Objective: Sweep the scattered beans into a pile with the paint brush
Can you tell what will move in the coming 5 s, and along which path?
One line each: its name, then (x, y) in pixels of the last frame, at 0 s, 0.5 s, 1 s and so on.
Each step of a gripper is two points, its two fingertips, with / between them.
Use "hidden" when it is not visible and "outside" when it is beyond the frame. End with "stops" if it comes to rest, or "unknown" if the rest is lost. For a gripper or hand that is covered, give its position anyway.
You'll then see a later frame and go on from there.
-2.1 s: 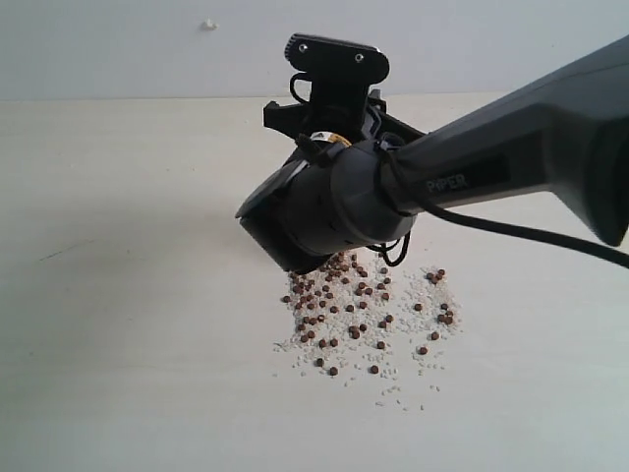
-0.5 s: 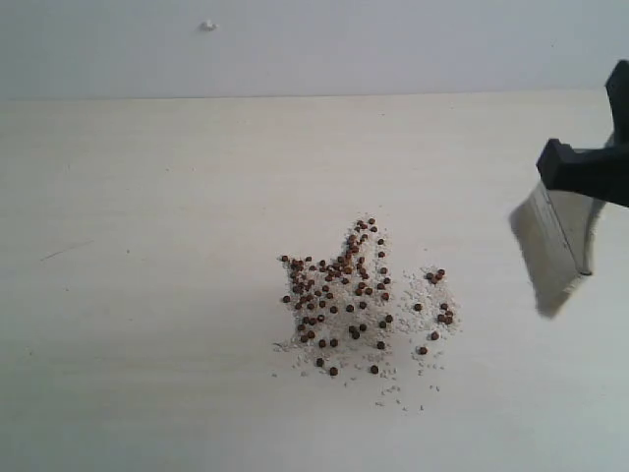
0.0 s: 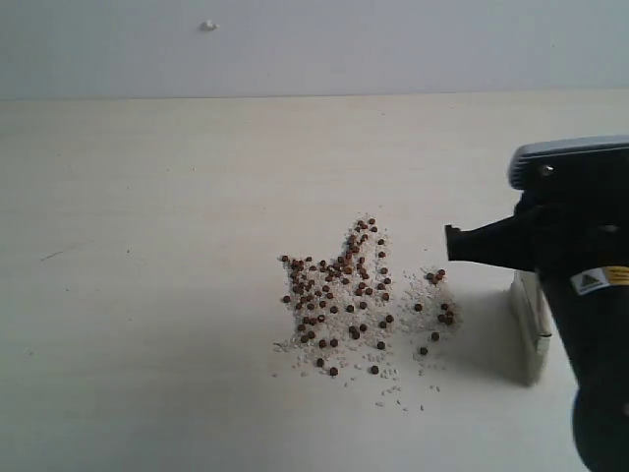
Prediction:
wide paint brush with pale wooden handle: (534, 305) hidden hidden (486, 246) (483, 241) (401, 212) (430, 262) (464, 324) (480, 324) (499, 354) (442, 359)
brown beans mixed with white grains: (358, 306) (337, 303) stops
robot's right gripper: (529, 175)/(542, 173) (385, 137)/(396, 137) (416, 103)/(428, 104) (487, 119)/(500, 118) (479, 121)/(490, 120) (409, 102)/(419, 102) (481, 82)/(493, 83) (495, 194)/(508, 197) (511, 185)/(525, 185) (519, 218)/(532, 219) (486, 234)/(498, 238)

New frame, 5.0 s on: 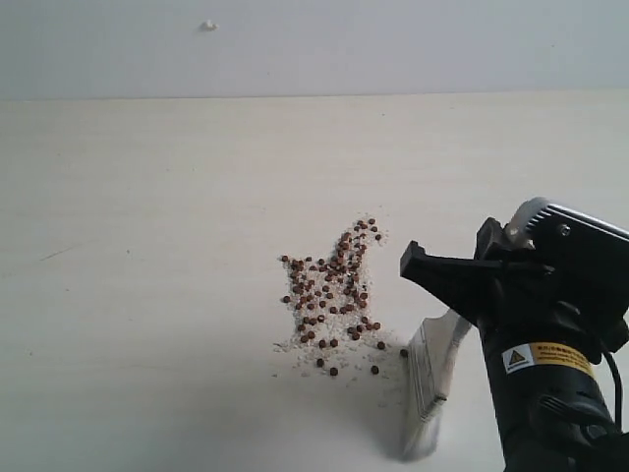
wide paint brush with pale wooden handle: (442, 359) (428, 350) (438, 279) (455, 191) (472, 103) (437, 132) (403, 160) (369, 189) (362, 171) (356, 154) (338, 155)
robot's right gripper: (486, 234)/(498, 238) (500, 241)/(508, 248) (510, 195)/(519, 200) (554, 0)/outside outside (374, 31)/(378, 27) (365, 74)/(369, 72) (323, 110)/(326, 108) (293, 140)/(295, 139) (293, 119)/(295, 115) (281, 70)/(284, 66)

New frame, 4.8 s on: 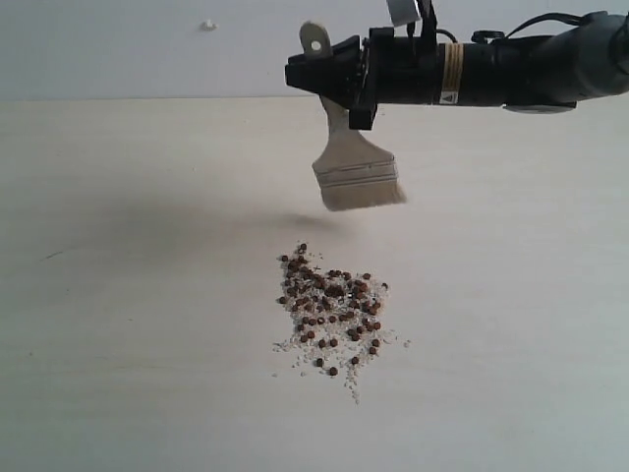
wide paint brush with pale wooden handle: (352, 144) (317, 173) (312, 200) (309, 178) (293, 185) (298, 205) (300, 141) (359, 227) (418, 314) (438, 347) (430, 339)
robot's right gripper: (287, 67)/(289, 62) (250, 88)/(252, 85) (243, 136)/(245, 135) (237, 93)/(239, 90) (216, 111)/(218, 108) (213, 136)/(215, 132) (216, 56)/(218, 52) (290, 83)/(292, 76) (331, 204)/(333, 194) (354, 348)/(354, 335) (335, 267)/(337, 255)

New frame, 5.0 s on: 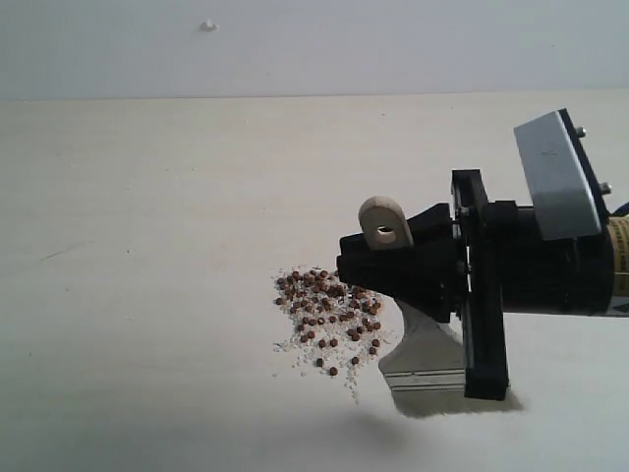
wide paint brush with pale wooden handle: (430, 339) (426, 327) (364, 326) (317, 288) (300, 250) (325, 307) (316, 295) (306, 262) (310, 290) (314, 336) (321, 304)
robot's right gripper: (335, 267)/(337, 255) (337, 238)/(340, 229) (292, 256)/(293, 248) (224, 224)/(226, 216) (206, 171)/(208, 164) (241, 229)/(244, 224) (243, 195)/(247, 190) (233, 163)/(237, 159) (223, 206)/(227, 202) (224, 243)/(228, 238) (249, 209)/(253, 203)

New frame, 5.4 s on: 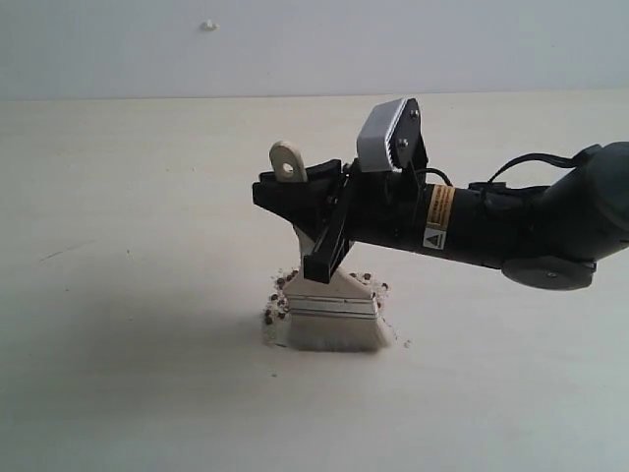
wide paint brush with pale wooden handle: (326, 277) (386, 253) (456, 264) (486, 311) (468, 295) (454, 281) (434, 258) (389, 260) (316, 277) (310, 274) (320, 250)
robot's right gripper: (254, 191)/(258, 185) (324, 122)/(330, 119) (478, 129)/(485, 131) (486, 177)/(494, 178) (462, 166)/(470, 167) (446, 163)/(453, 165) (436, 128)/(444, 130) (391, 117)/(397, 120) (280, 149)/(285, 151) (283, 165)/(290, 165) (283, 137)/(290, 138)

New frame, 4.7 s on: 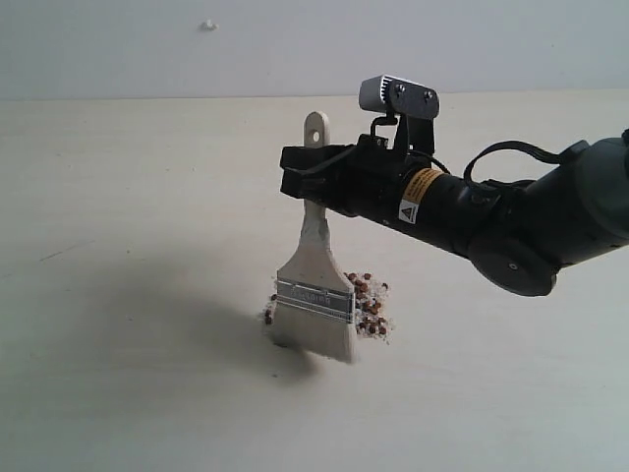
wide paint brush with pale wooden handle: (314, 270) (324, 236) (556, 231) (509, 247) (462, 264) (471, 271) (477, 276) stops
robot's right gripper: (285, 157)/(292, 157) (291, 115)/(298, 115) (502, 125)/(511, 124) (519, 159)/(528, 155) (389, 183)/(396, 184) (420, 190)/(427, 192) (434, 175)/(463, 180) (564, 135)/(564, 135) outside outside outside

